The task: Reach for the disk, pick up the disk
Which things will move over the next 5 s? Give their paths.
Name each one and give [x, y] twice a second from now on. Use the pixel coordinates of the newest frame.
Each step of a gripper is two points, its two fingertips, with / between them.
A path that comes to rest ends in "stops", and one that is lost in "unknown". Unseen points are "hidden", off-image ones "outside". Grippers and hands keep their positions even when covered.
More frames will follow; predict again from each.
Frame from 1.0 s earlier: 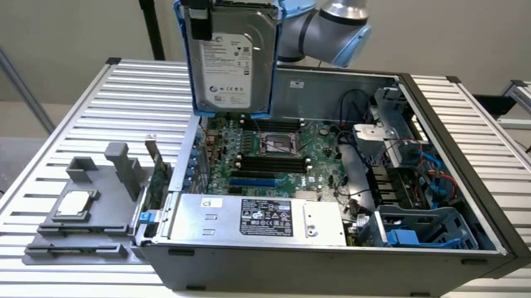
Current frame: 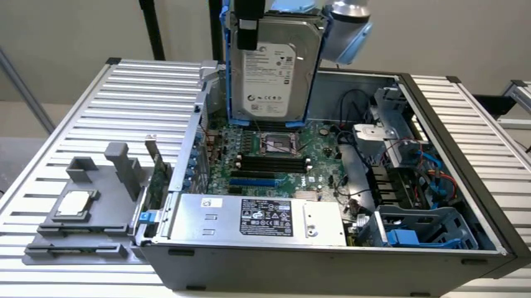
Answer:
hard drive in blue caddy: [273, 68] [293, 72] [313, 76] [333, 79] [353, 85] [369, 89] [386, 94] [404, 100] [422, 105] [439, 111] [454, 117]
gripper: [249, 37]/[250, 46] [269, 40]/[270, 51] [289, 44]/[291, 54] [309, 48]/[312, 58] [326, 52]/[330, 64] [343, 57]/[348, 69] [360, 62]/[367, 75] [378, 68]/[386, 80] [397, 73]/[405, 86] [415, 79]/[425, 93] [433, 85]/[444, 100]

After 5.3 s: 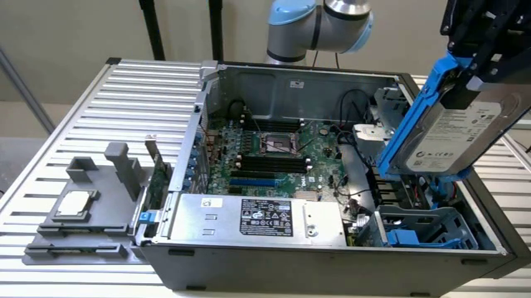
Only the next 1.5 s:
hard drive in blue caddy: [463, 121] [478, 128] [490, 136] [499, 143]
gripper: [443, 89]/[455, 104] [458, 96]/[471, 112] [471, 104]/[485, 121] [479, 111]/[495, 129]

